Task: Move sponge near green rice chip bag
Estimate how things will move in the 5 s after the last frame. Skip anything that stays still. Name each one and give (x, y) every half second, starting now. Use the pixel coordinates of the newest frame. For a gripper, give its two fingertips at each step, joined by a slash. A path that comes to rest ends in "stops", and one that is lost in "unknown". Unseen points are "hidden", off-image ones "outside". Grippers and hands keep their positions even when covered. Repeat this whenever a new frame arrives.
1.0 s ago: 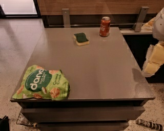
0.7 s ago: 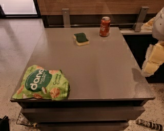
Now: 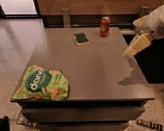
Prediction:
robot gripper with yellow fingers: (124, 56)/(134, 23) (108, 39)/(125, 15) (100, 34)/(120, 11) (91, 36)/(110, 19) (83, 40)/(101, 26) (76, 43)/(94, 31) (73, 43)/(87, 33) (71, 43)/(84, 35) (72, 43)/(82, 36) stops

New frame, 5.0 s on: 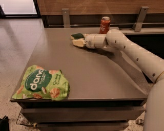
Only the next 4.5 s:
green and yellow sponge: (79, 39) (81, 37) (88, 35) (93, 38) (96, 45) (92, 60) (90, 69) (90, 74) (89, 74) (87, 82)
robot gripper with yellow fingers: (73, 42)/(81, 36) (76, 41)/(84, 34) (83, 39)/(92, 31) (89, 44)/(98, 34) (92, 52)/(100, 39) (87, 68)/(95, 52) (85, 78)/(93, 61) (84, 83)/(92, 66) (83, 84)/(91, 66) (83, 94)/(91, 65)

